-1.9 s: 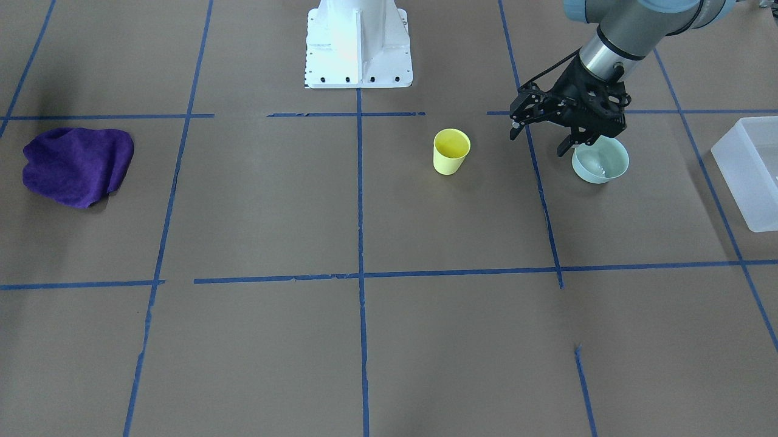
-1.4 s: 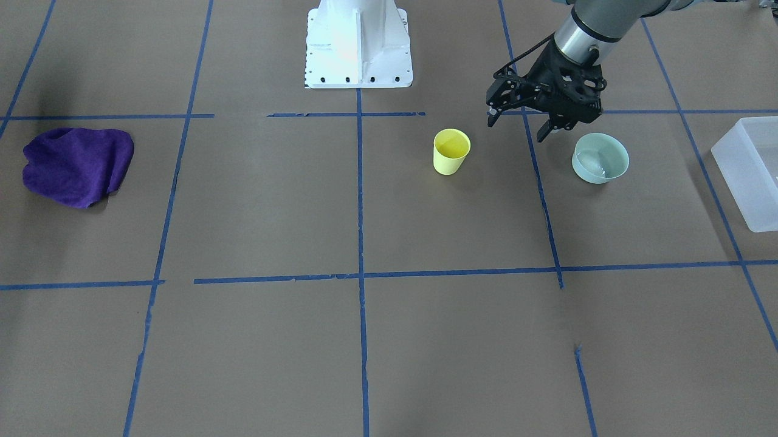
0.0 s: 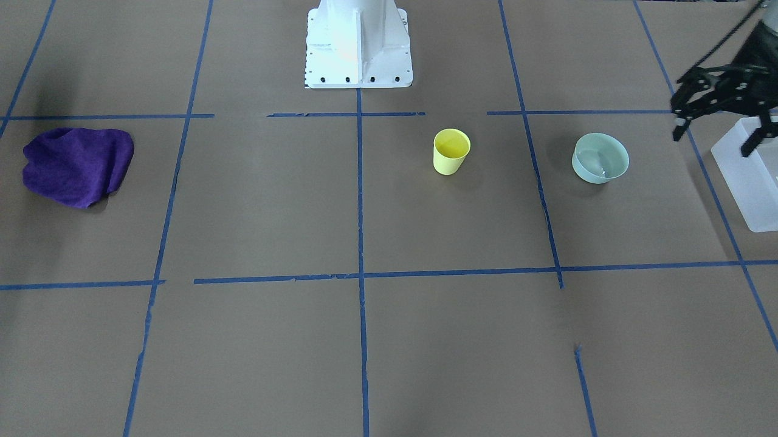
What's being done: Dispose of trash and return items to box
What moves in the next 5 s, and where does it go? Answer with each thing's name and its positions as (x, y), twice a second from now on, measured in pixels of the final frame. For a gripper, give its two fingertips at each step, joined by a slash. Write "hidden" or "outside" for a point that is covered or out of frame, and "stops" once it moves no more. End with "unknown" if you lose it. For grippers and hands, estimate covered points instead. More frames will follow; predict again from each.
robot's left gripper: (744, 154)/(681, 140) outside outside outside (718, 128)/(669, 115) (560, 130)/(518, 123) (509, 142)/(470, 139) (496, 147)/(457, 144) (491, 149)/(453, 147) (484, 153)/(449, 150) (466, 154)/(455, 153)

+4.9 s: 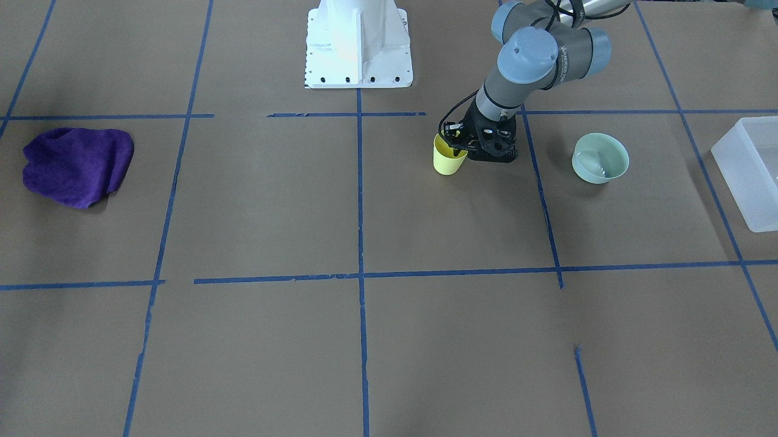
yellow cup: (451, 152) (527, 143) (597, 135) hidden hidden hidden (775, 159) stops
robot's left gripper: (469, 154)/(454, 153) (484, 146)/(482, 146) (632, 140)/(631, 140) (775, 142)/(773, 141) outside outside outside outside outside outside outside/(775, 153)
robot's right gripper: outside outside outside outside outside outside outside outside outside (26, 150)/outside (63, 149)/(21, 154)

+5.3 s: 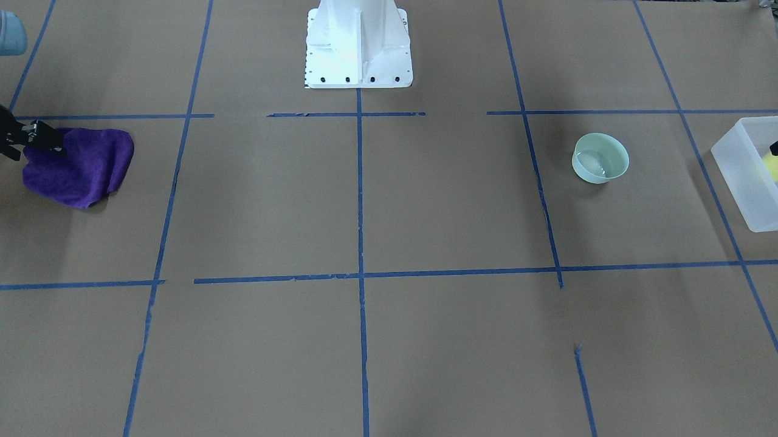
purple cloth: (78, 165) (79, 165) (59, 170) (37, 176) (19, 181) hidden hidden hidden hidden hidden hidden
robot's left gripper: outside/(773, 152) outside/(771, 152) (761, 162)/(723, 155) (721, 162)/(684, 156) (705, 166)/(668, 160) (703, 166)/(666, 160) (699, 166)/(663, 160) (680, 164)/(644, 157) (640, 158)/(604, 152) (636, 156)/(603, 150) (616, 155)/(610, 154)
robot's right gripper: (65, 155)/(22, 157) (64, 160)/(32, 162) (54, 158)/(53, 158) (4, 138)/(3, 138) outside outside outside outside outside outside outside

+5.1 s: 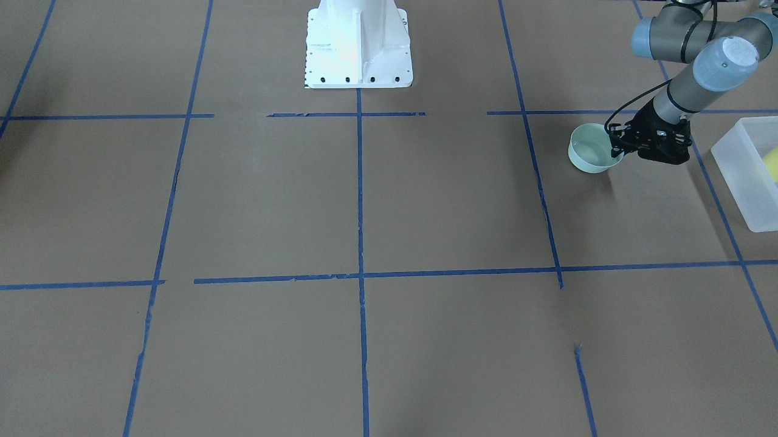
pale green bowl: (596, 148) (676, 149) (757, 150) hidden hidden hidden hidden hidden hidden hidden hidden
robot's left gripper: (613, 155)/(610, 154) (650, 148)/(649, 148) outside outside outside outside outside outside outside/(753, 135) outside/(754, 135) outside/(766, 143)

